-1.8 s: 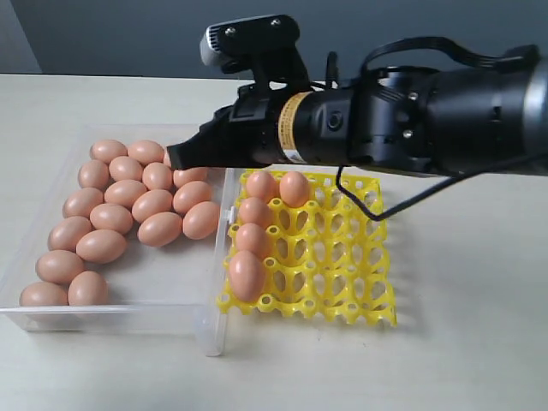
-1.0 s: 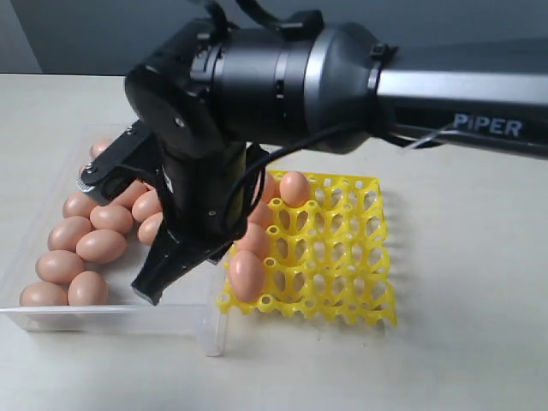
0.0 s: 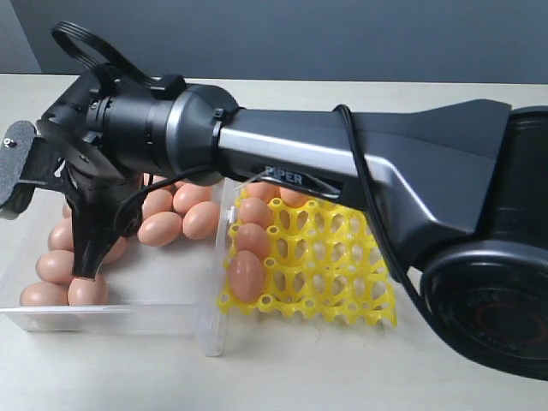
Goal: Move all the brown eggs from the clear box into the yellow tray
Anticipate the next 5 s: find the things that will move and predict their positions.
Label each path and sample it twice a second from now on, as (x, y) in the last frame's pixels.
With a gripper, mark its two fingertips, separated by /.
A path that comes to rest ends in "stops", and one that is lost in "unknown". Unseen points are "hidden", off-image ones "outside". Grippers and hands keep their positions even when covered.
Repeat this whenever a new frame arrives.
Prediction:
brown egg: (160, 229) hidden hidden hidden hidden (328, 152) (315, 169) (311, 169) (303, 156) (270, 149) (236, 143)
robot's right gripper: (108, 227)/(114, 207) (150, 249)/(156, 205) (155, 252)/(158, 216) (115, 189)/(130, 150) (120, 32)/(165, 1) (279, 105)/(328, 91) (322, 181)/(363, 169) (287, 182)/(324, 174) (281, 187)/(318, 180) (213, 197)/(247, 194) (211, 118)/(234, 138)

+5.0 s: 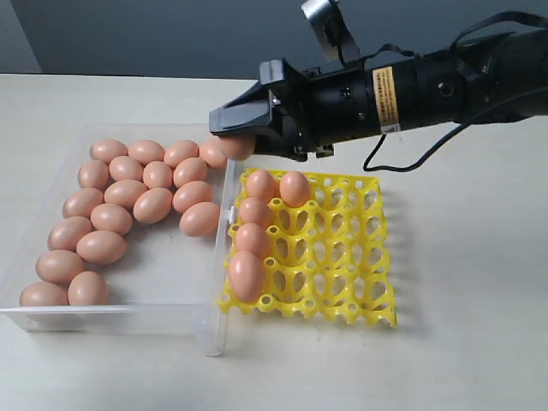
brown egg: (236, 143) (272, 155) (308, 167) (307, 181) (289, 189) (280, 190) (281, 198) (285, 221) (287, 245) stops
robot's right gripper: (211, 118)/(234, 138) (219, 166)/(244, 170) (261, 146)/(291, 140) (275, 181)/(303, 174) (273, 199)/(301, 191) (261, 197)/(289, 188) (266, 210)/(294, 202) (264, 212)/(297, 202) (262, 204)/(295, 195) (298, 216)/(331, 188) (290, 228)/(309, 191)

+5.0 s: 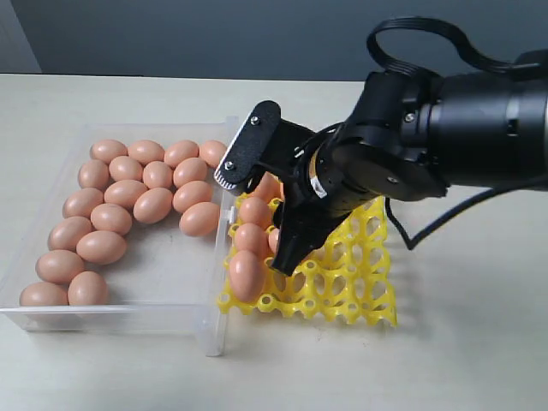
yellow egg tray: (309, 247) (309, 247) (310, 245) (310, 234) stops
robot's right gripper: (290, 228)/(309, 191) (282, 251)/(302, 211) (283, 258)/(301, 214) (286, 230)/(287, 229) (286, 238)/(289, 231) (279, 255)/(289, 228) (278, 253)/(287, 226) (280, 252)/(288, 226) (290, 243)/(297, 217) (285, 251)/(295, 211) (283, 250)/(293, 210)

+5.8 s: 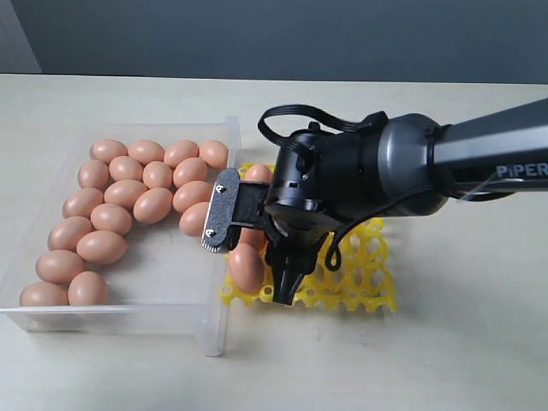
brown egg: hidden hidden (350, 185) (288, 153) (280, 136) (294, 138) (302, 171) (278, 187) (288, 194) (290, 202) (291, 208)
robot's right gripper: (289, 259)/(295, 221) (273, 230)/(289, 194) (334, 199)/(372, 186) (231, 176)/(270, 167) (268, 156)/(301, 150) (286, 150)/(320, 155) (277, 192)/(309, 184) (264, 206)/(294, 190) (275, 207)/(305, 193) (275, 206)/(309, 187) (284, 179)/(322, 161)

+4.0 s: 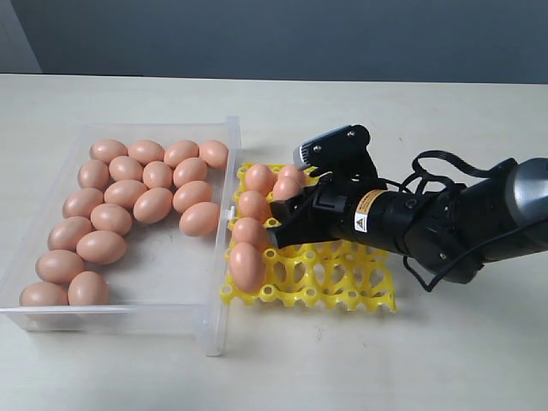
brown egg: (288, 194) (290, 202) (291, 208) stops
brown egg: (200, 219) (200, 219) (200, 219) (200, 219) hidden hidden hidden (202, 235) (201, 239) hidden hidden
robot's right gripper: (275, 207)/(305, 193) (275, 206)/(309, 187) (284, 179)/(322, 161) (203, 166)/(233, 142) (196, 233)/(209, 202) (186, 238)/(192, 205) (182, 231)/(182, 229) (175, 241)/(182, 209) (186, 247)/(195, 216) (192, 258)/(202, 213) (186, 252)/(195, 205)

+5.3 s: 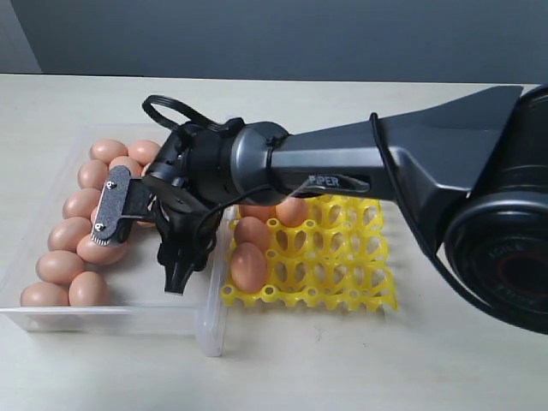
brown egg: hidden hidden hidden (331, 179) (305, 181) (291, 202) (295, 228) (293, 225) (290, 226) (290, 227) (291, 233)
robot's right gripper: (190, 263)/(198, 220) (179, 239)/(193, 195) (234, 79)/(289, 50) (267, 184)/(317, 173) (266, 152)/(306, 146) (271, 214)/(306, 201) (271, 235)/(305, 221) (273, 232)/(307, 218) (267, 228)/(300, 212) (267, 228)/(300, 212) (278, 228)/(317, 212)

